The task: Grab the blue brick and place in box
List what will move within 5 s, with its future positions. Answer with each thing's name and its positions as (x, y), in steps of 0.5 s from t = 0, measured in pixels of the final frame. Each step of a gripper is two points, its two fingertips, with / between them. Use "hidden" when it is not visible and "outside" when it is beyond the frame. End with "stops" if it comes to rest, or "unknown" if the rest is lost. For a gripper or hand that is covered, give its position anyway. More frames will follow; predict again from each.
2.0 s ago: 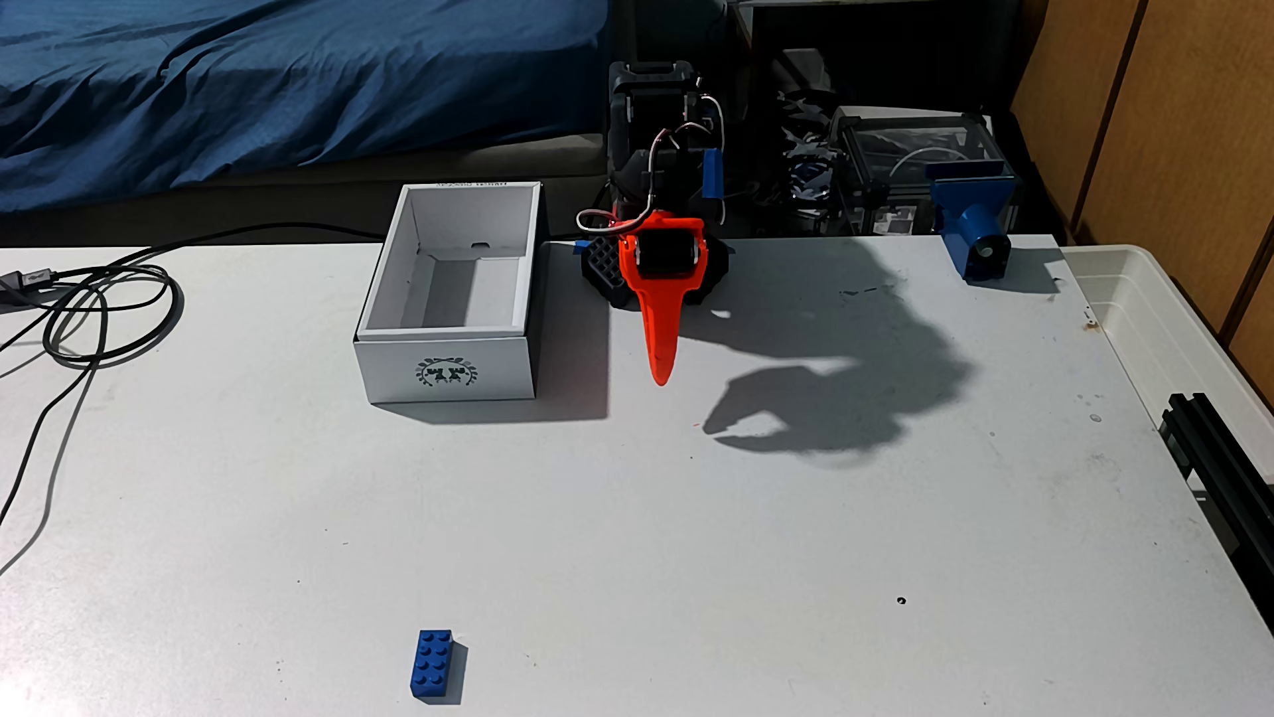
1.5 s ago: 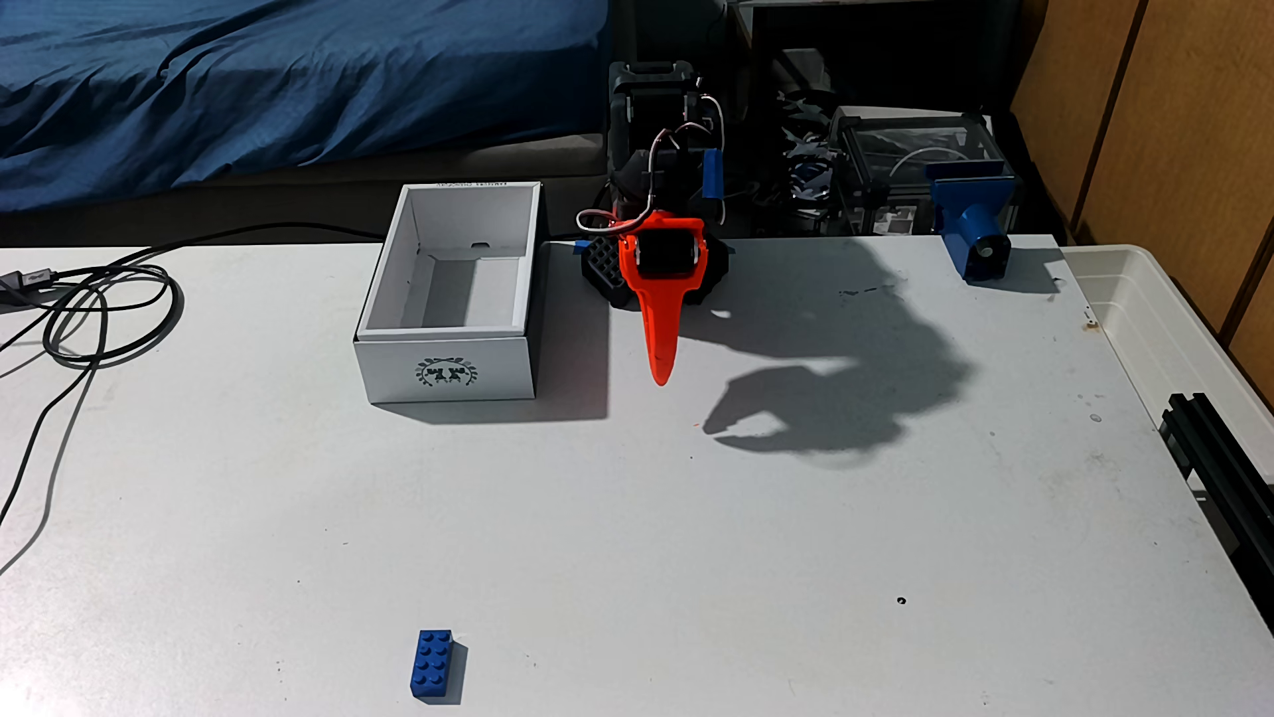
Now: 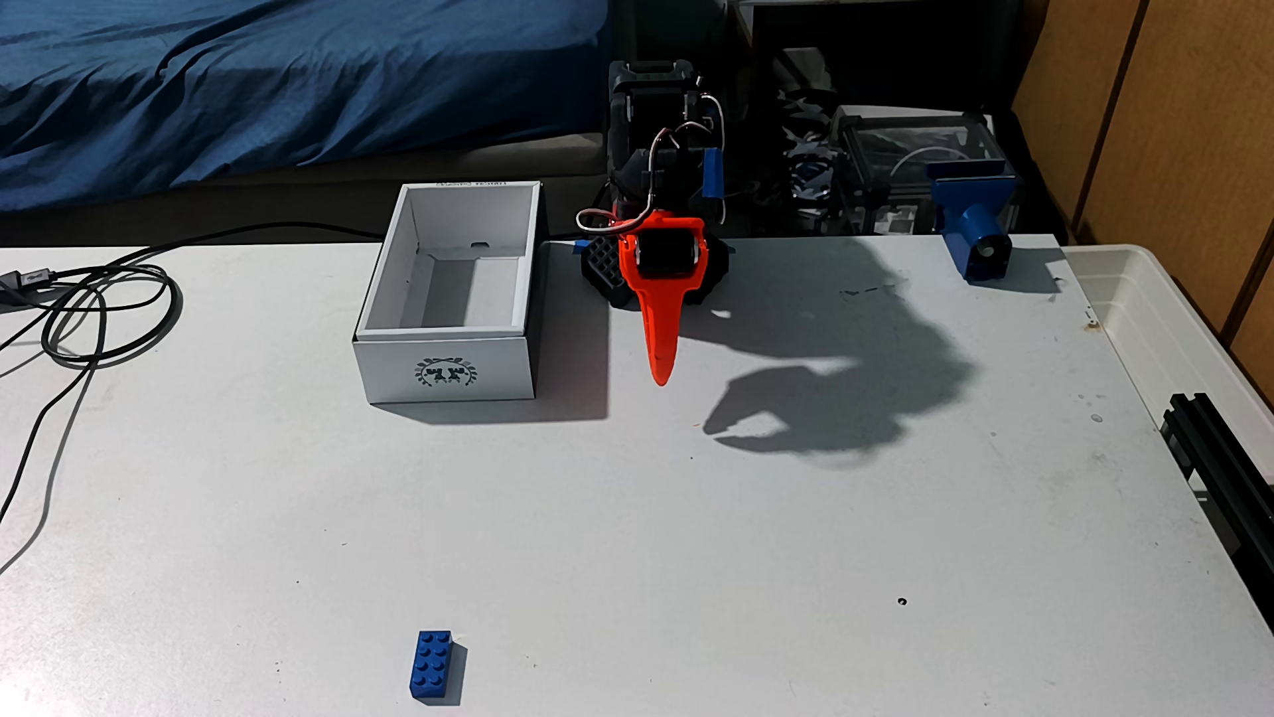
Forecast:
gripper: (662, 386)/(662, 387) (662, 386)/(662, 387) (662, 386)/(662, 387) (662, 386)/(662, 387) (662, 386)/(662, 387) (662, 386)/(662, 387) (662, 386)/(662, 387) (662, 386)/(662, 387) (662, 386)/(662, 387) (663, 382)/(663, 382) (586, 283)/(586, 283)

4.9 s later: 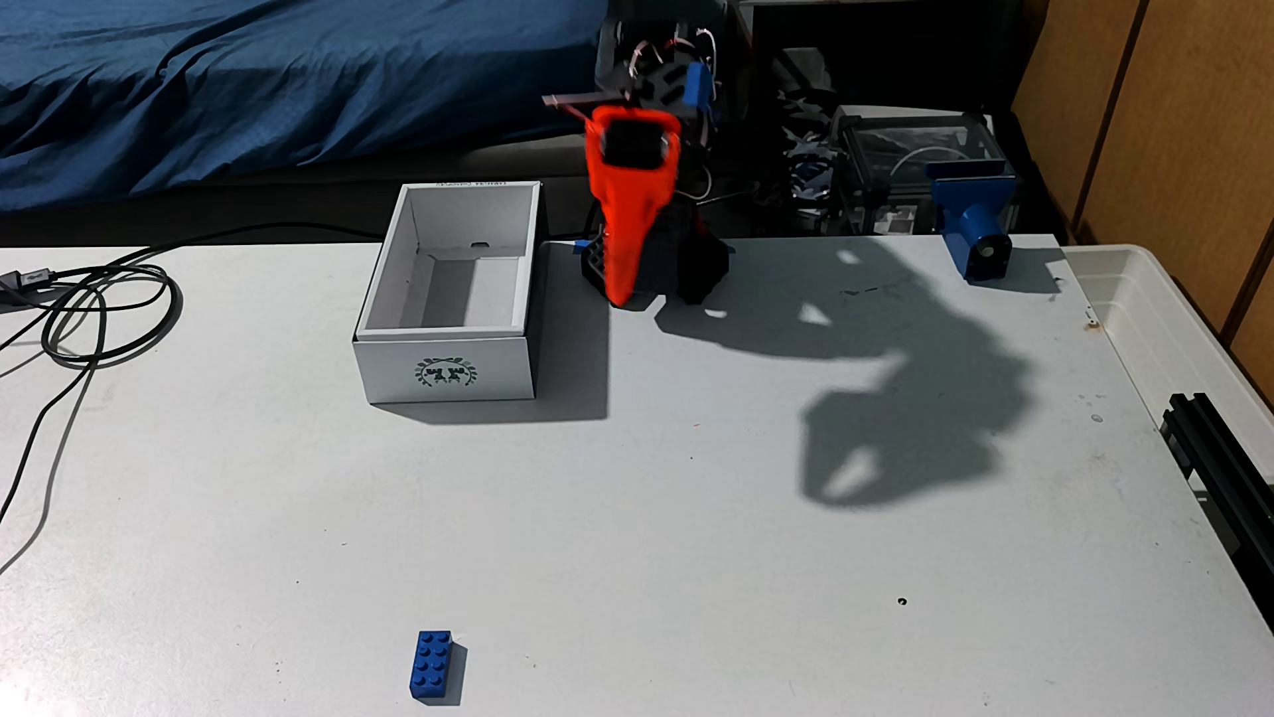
gripper: (617, 303)/(617, 303) (477, 245)/(476, 244) (432, 202)/(432, 202) (472, 284)/(472, 284) (475, 319)/(475, 318) (475, 279)/(474, 279) (433, 353)/(433, 353) (425, 463)/(424, 463) (408, 541)/(401, 540) (440, 610)/(360, 603) (462, 665)/(373, 659)

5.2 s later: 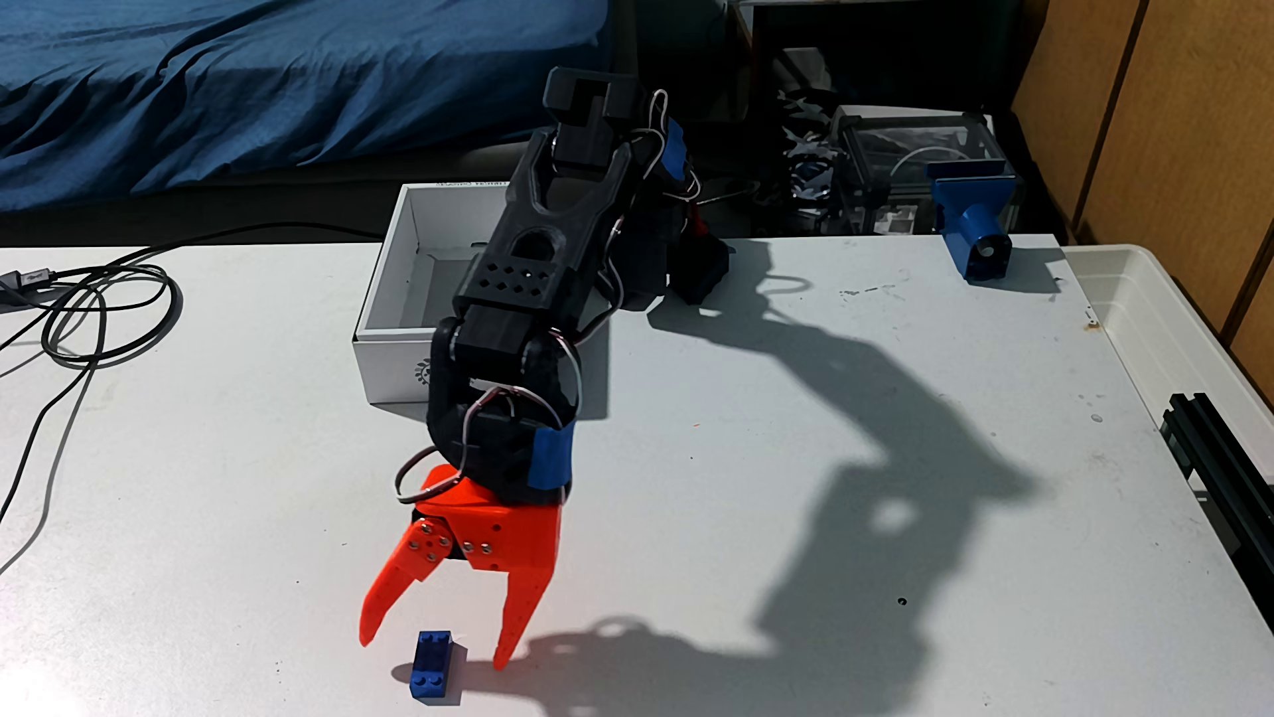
blue brick: (432, 663) (432, 663) (432, 663) (431, 663) (429, 662) (421, 631) (405, 557) (332, 354) (366, 251) (418, 241) (429, 246)
gripper: (487, 676)/(397, 672) (500, 680)/(402, 678) (481, 670)/(418, 666) (470, 667)/(427, 664) (461, 664)/(435, 662) (442, 659)/(427, 657) (432, 571)/(418, 570) (353, 348)/(339, 346) (389, 248)/(376, 246) (430, 240)/(418, 239) (442, 245)/(431, 245)

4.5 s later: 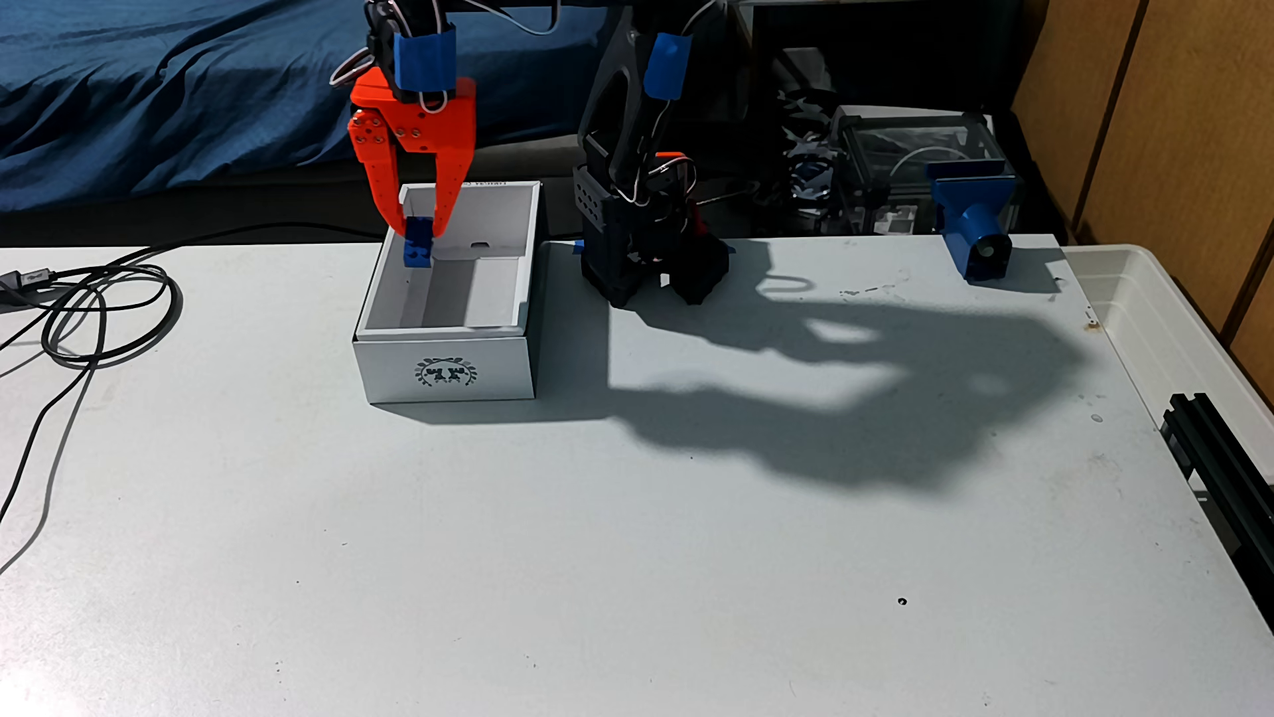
gripper: (430, 240)/(418, 239) (442, 245)/(431, 245) (441, 246)/(410, 250) (455, 268)/(400, 286) (495, 327)/(460, 345) (594, 302)/(588, 281) (645, 285)/(646, 280) (665, 323)/(665, 322) (642, 373)/(642, 373) (669, 392)/(669, 392) (676, 393)/(676, 393)

